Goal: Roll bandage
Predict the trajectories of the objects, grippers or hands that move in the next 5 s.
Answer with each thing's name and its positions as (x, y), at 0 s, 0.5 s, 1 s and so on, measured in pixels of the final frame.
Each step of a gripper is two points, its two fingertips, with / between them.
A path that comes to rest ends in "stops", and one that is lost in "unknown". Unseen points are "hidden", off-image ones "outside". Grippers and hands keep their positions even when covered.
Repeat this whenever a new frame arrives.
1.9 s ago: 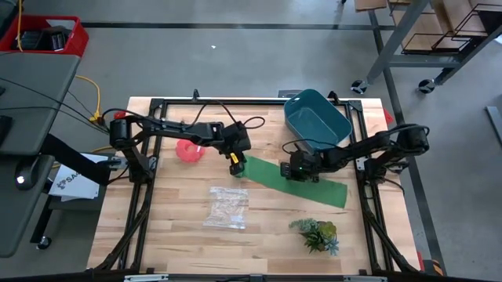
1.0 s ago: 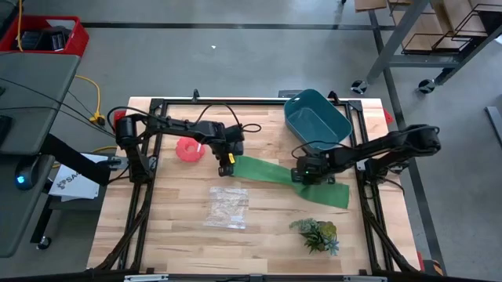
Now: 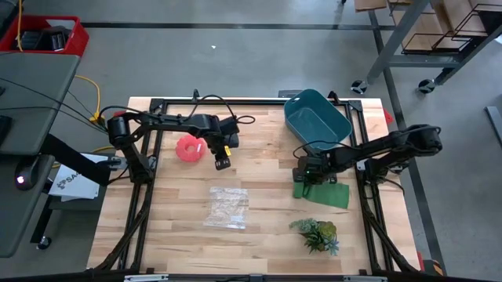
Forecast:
robot's left gripper: (227, 160)/(227, 160) (232, 158)/(232, 158) (261, 156)/(261, 156) (262, 159)/(262, 159) (259, 160)/(259, 160) (275, 160)/(275, 161) (289, 179)/(294, 184) (286, 176)/(293, 180) (254, 116)/(263, 124) (222, 100)/(231, 110) (216, 97)/(224, 108)
robot's right gripper: (307, 184)/(307, 184) (313, 180)/(313, 180) (332, 190)/(332, 190) (337, 201)/(337, 201) (355, 200)/(355, 200) (334, 192)/(334, 192) (352, 185)/(352, 185) (324, 186)/(324, 186) (302, 180)/(307, 181) (291, 180)/(301, 182) (285, 183)/(294, 185)

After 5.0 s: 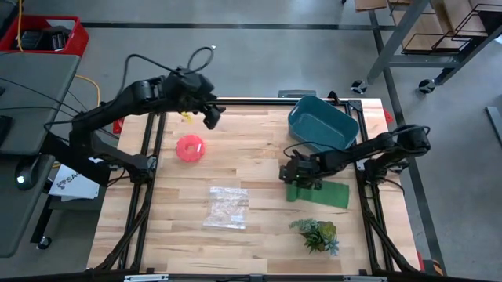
green bandage: (317, 192) (305, 183) (291, 174) (288, 173) (287, 172) (286, 172) (286, 172) (289, 174) (293, 176) stops
robot's left gripper: (216, 97)/(224, 108) (177, 82)/(188, 90) (175, 88)/(186, 96) (184, 91)/(195, 100) (198, 97)/(207, 107) (240, 132)/(242, 135) (248, 163)/(248, 163) (248, 166)/(248, 166) (247, 167)/(247, 167) (252, 175)/(252, 175) (258, 175)/(258, 175)
robot's right gripper: (285, 183)/(294, 185) (275, 170)/(276, 171) (259, 166)/(261, 166) (258, 165)/(265, 166) (284, 168)/(291, 167) (310, 183)/(310, 183) (315, 177)/(315, 177) (326, 183)/(326, 183) stops

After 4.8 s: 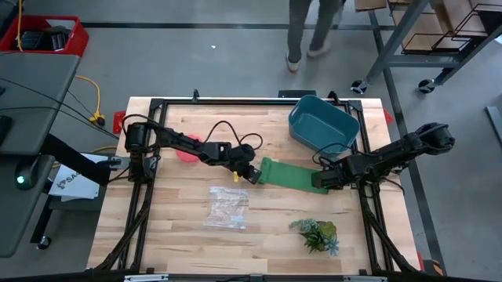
green bandage: (294, 176) (295, 176) (294, 176) (295, 176) (302, 178) (310, 179) (310, 179) (313, 179) (322, 183) (328, 185) (327, 184)
robot's left gripper: (255, 176)/(255, 176) (269, 171)/(269, 171) (266, 157)/(266, 157) (252, 173)/(252, 173) (278, 174)/(278, 174) (279, 168)/(279, 168) (282, 178)/(282, 178) (289, 181)/(289, 181) (308, 173)/(308, 173) (297, 140)/(297, 140) (224, 197)/(223, 199)
robot's right gripper: (328, 186)/(328, 186) (325, 183)/(325, 183) (323, 175)/(323, 175) (331, 181)/(331, 181) (331, 179)/(331, 179) (331, 185)/(331, 185) (318, 197)/(318, 197) (328, 200)/(328, 200) (333, 189)/(333, 189) (333, 186)/(333, 186) (325, 180)/(325, 180)

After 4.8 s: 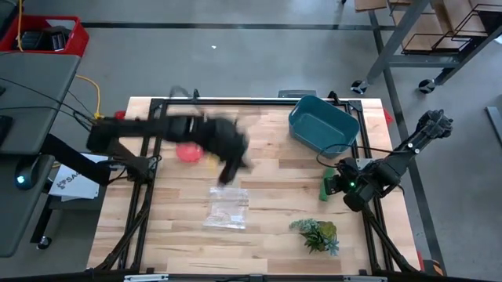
clear plastic bag: (227, 208) (227, 208) (227, 208) (224, 210) (224, 210) (224, 209) (226, 203) (229, 194) (231, 190) stops
robot's left gripper: (251, 170)/(251, 170) (216, 219)/(211, 229) (222, 214)/(218, 229) (219, 214)/(217, 229) (221, 218)/(217, 233) (222, 215)/(219, 229) (224, 218)/(222, 223) (230, 203)/(230, 203) (232, 192)/(231, 194) (230, 199)/(228, 213) (226, 193)/(225, 207)
robot's right gripper: (326, 182)/(326, 182) (324, 184)/(326, 183) (324, 184)/(327, 183) (325, 184)/(328, 183) (325, 184)/(328, 183) (325, 184)/(328, 182) (325, 184)/(328, 182) (324, 183)/(327, 182) (310, 183)/(312, 182) stops

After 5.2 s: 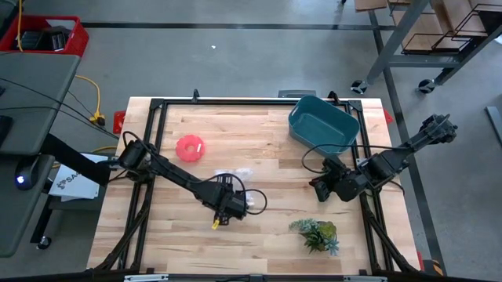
clear plastic bag: (234, 187) (237, 182) (256, 169) (275, 156) (283, 150) (283, 147) (284, 145) (277, 143) stops
robot's left gripper: (228, 192)/(227, 205) (229, 194)/(229, 194) (250, 159)/(250, 159) (269, 150)/(269, 150) (272, 151)/(272, 151) (269, 151)/(269, 151) stops
robot's right gripper: (309, 183)/(312, 180) (309, 183)/(311, 181) (289, 173)/(292, 170) (274, 152)/(280, 152) (278, 151)/(284, 152) (285, 152)/(285, 152) (285, 154)/(285, 154) (303, 166)/(310, 165) (331, 184)/(340, 185) (327, 184)/(336, 186) (318, 181)/(326, 184)

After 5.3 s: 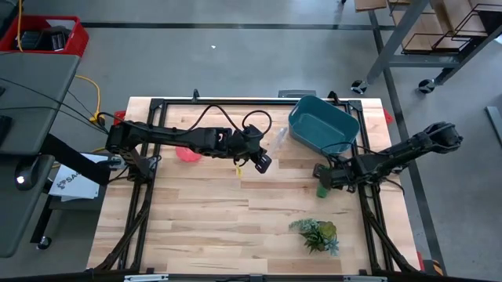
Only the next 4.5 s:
green bandage: (325, 182) (302, 154) (296, 131) (295, 131) (298, 122) (304, 107) (304, 105) (302, 107) (292, 112) (281, 145)
clear plastic bag: (273, 143) (275, 148) (288, 162) (288, 156) (285, 148) (281, 139) (283, 132) (291, 117) (287, 115) (280, 145)
robot's left gripper: (265, 150)/(265, 150) (264, 161)/(264, 161) (284, 160)/(284, 160) (289, 156)/(289, 156) (287, 140)/(287, 140) (294, 117)/(294, 117) (294, 110)/(294, 110) (294, 112)/(294, 112) (290, 118)/(290, 118) (278, 142)/(278, 142)
robot's right gripper: (321, 180)/(327, 182) (299, 153)/(300, 153) (293, 128)/(294, 128) (289, 131)/(290, 131) (295, 125)/(296, 124) (299, 107)/(300, 106) (296, 108)/(301, 105) (306, 107)/(311, 102) (317, 105)/(321, 99) (313, 116)/(315, 108)

